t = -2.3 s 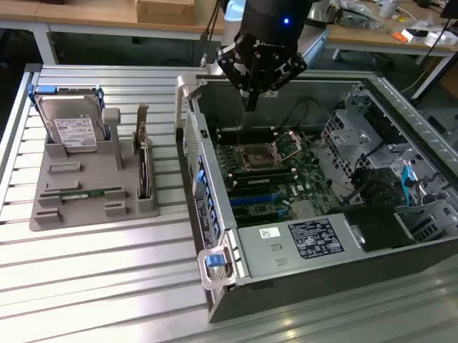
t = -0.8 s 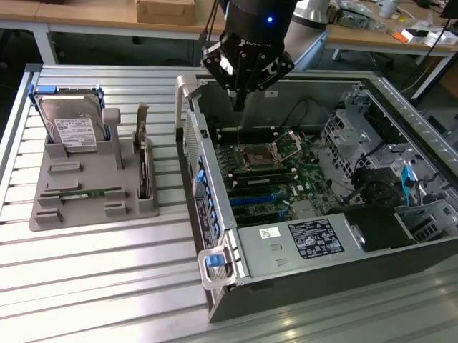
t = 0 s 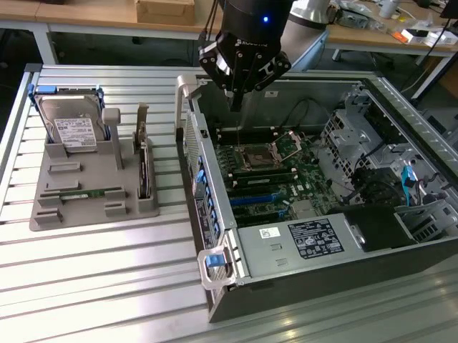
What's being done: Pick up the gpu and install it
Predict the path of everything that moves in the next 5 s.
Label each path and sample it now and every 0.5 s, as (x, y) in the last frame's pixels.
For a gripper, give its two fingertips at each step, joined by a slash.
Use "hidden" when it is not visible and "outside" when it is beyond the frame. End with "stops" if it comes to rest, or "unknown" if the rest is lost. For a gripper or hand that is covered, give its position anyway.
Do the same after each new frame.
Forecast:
gripper: (235, 109)/(234, 109) (232, 109)/(232, 109) (230, 109)/(230, 109) (228, 109)/(228, 109) (226, 109)/(226, 109) (224, 109)/(223, 109) (222, 109)/(221, 109) (219, 109)/(219, 109) (214, 109)/(214, 109) (212, 109)/(212, 109) (209, 109)/(209, 109)

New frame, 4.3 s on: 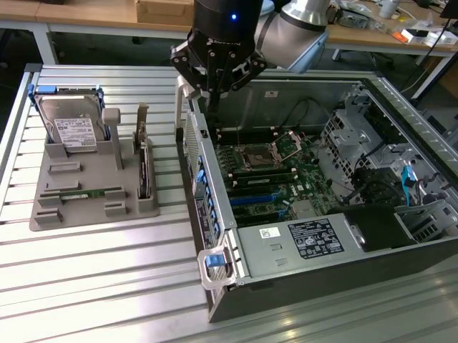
gripper: (213, 109)/(212, 109) (210, 109)/(210, 109) (207, 109)/(207, 109) (205, 109)/(205, 109) (203, 109)/(203, 109) (199, 110)/(199, 110) (196, 110)/(196, 110) (193, 110)/(193, 110) (190, 110)/(190, 110) (179, 110)/(179, 110) (173, 110)/(173, 110)

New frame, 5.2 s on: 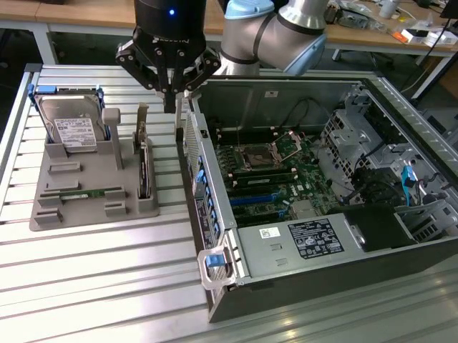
gripper: (170, 110)/(170, 110) (158, 110)/(157, 110) (151, 111)/(151, 111) (144, 111)/(144, 111) (142, 111)/(141, 111) (142, 111)/(142, 111) (142, 111)/(141, 111) (151, 111)/(132, 111) (151, 112)/(132, 112) (151, 117)/(132, 117) (151, 119)/(133, 120)

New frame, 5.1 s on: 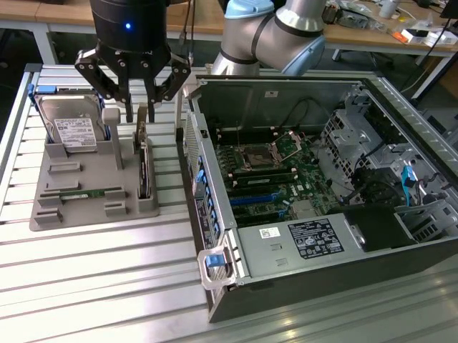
gripper: (151, 120)/(133, 120) (152, 122)/(133, 122) (152, 123)/(133, 123) (152, 124)/(133, 124) (152, 125)/(133, 125) (152, 126)/(133, 127) (152, 127)/(133, 128) (152, 128)/(134, 128) (152, 129)/(134, 129) (152, 131)/(134, 131) (152, 135)/(134, 136)

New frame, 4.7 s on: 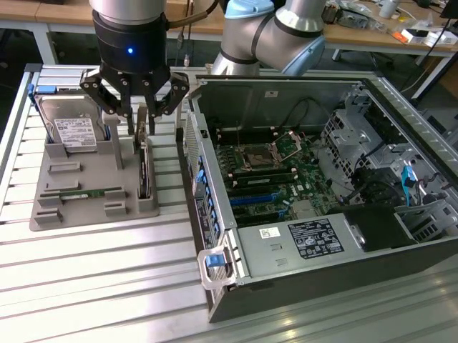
gripper: (152, 133)/(134, 133) (152, 137)/(134, 137) (156, 139)/(139, 140) (159, 142)/(142, 142) (159, 145)/(142, 145) (160, 147)/(143, 148) (160, 150)/(144, 150) (161, 153)/(144, 153) (161, 156)/(145, 157) (161, 159)/(145, 159) (161, 161)/(144, 162)

